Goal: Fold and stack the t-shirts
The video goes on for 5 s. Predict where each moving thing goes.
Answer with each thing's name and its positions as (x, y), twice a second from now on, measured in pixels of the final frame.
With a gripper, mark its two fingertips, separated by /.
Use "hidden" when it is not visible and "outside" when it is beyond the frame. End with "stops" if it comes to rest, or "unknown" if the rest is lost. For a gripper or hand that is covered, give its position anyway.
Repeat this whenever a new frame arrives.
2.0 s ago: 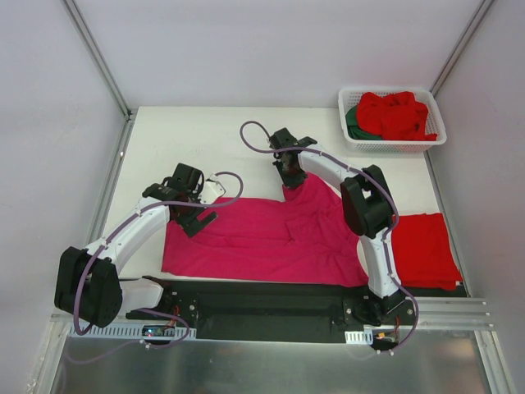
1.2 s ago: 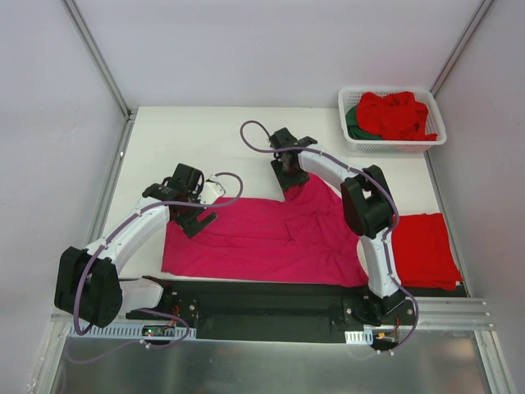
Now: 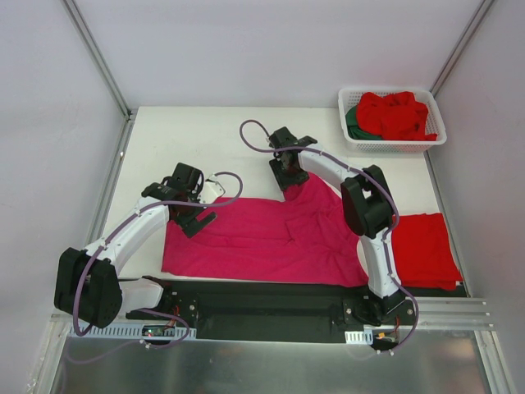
magenta t-shirt: (270, 239) (270, 239) (270, 239) (270, 239) (270, 239) (269, 233) (268, 229) stops
right gripper: (283, 190)/(301, 184) (277, 186)/(294, 180) (279, 188)/(291, 183) (281, 190)/(291, 185) (282, 189)/(289, 186) (280, 179)/(285, 177) (276, 175)/(292, 169) (290, 173)/(301, 170) (298, 171)/(303, 169) (304, 174)/(313, 172) (310, 175)/(318, 173)

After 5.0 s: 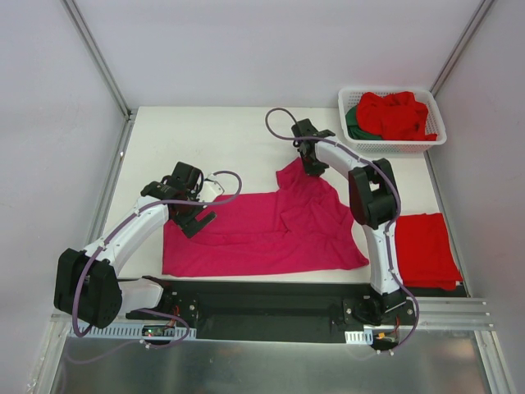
right gripper: (309, 175)/(318, 173) (313, 175)/(319, 173) (308, 174)/(316, 172) (298, 174)/(312, 171) (287, 173)/(306, 169) (287, 174)/(302, 170) (287, 176)/(298, 173) (285, 176)/(293, 174) (279, 175)/(286, 173) (274, 167)/(289, 163) (280, 164)/(297, 161)

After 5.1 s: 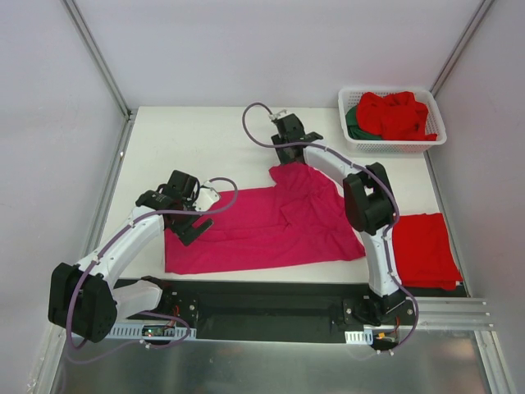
left gripper: (199, 215)/(212, 222) (199, 215)/(212, 222) (199, 215)/(212, 222) (199, 215)/(212, 222) (199, 215)/(212, 222) (199, 215)/(212, 222) (199, 215)/(212, 222) (196, 207)/(207, 213) (180, 187)/(191, 194) (173, 175)/(183, 184) (173, 171)/(183, 181)
right gripper: (281, 163)/(299, 161) (287, 160)/(303, 157) (292, 156)/(306, 153) (292, 156)/(308, 153) (292, 158)/(308, 154) (299, 156)/(304, 154) (305, 149)/(310, 148) (309, 149)/(314, 147) (310, 151)/(315, 150) stops

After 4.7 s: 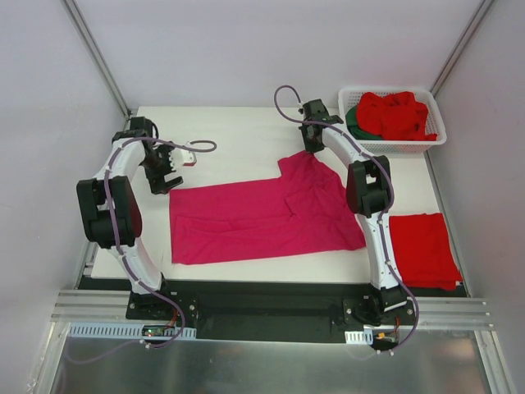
left gripper: (173, 170)/(182, 180) (174, 172)/(183, 181) (180, 173)/(189, 182) (185, 173)/(193, 182) (185, 172)/(191, 177) (188, 174)/(194, 181) (185, 170)/(191, 178) (189, 169)/(197, 177) (190, 171)/(198, 178) stops

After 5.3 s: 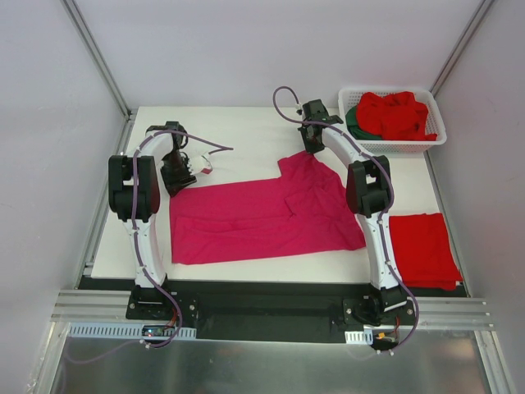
magenta t-shirt: (274, 213) (273, 213) (273, 213) (273, 210) (271, 205) (272, 198) (274, 196) (274, 196) (273, 199) (272, 202) (271, 205)
left gripper: (191, 175)/(196, 181) (189, 175)/(192, 177) (189, 175)/(192, 177) (188, 171)/(191, 173) (187, 164)/(190, 166) (191, 157)/(194, 159) (194, 156)/(196, 158) (192, 158)/(195, 160) (191, 164)/(193, 166) (188, 167)/(191, 170) (187, 169)/(190, 172)
right gripper: (310, 153)/(315, 151) (310, 153)/(315, 151) (310, 151)/(315, 149) (313, 140)/(318, 140) (317, 141)/(322, 140) (326, 139)/(331, 139) (330, 138)/(335, 138) (327, 139)/(332, 139) (331, 150)/(335, 150) (330, 162)/(335, 162) (331, 177)/(336, 177)

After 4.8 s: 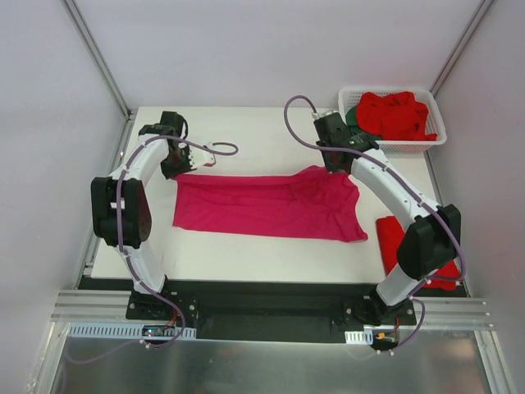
left gripper: (188, 168)/(190, 171) (187, 174)/(189, 176) (185, 182)/(188, 184) (186, 182)/(188, 185) (188, 182)/(192, 186) (187, 178)/(195, 188) (189, 182)/(198, 193) (190, 186)/(200, 198) stops
right gripper: (331, 172)/(336, 172) (332, 183)/(337, 183) (334, 190)/(339, 190) (334, 197)/(339, 196) (335, 204)/(343, 201) (325, 203)/(341, 200) (309, 200)/(327, 196) (303, 202)/(321, 196) (303, 206)/(319, 200) (300, 211)/(315, 205) (288, 227)/(307, 217)

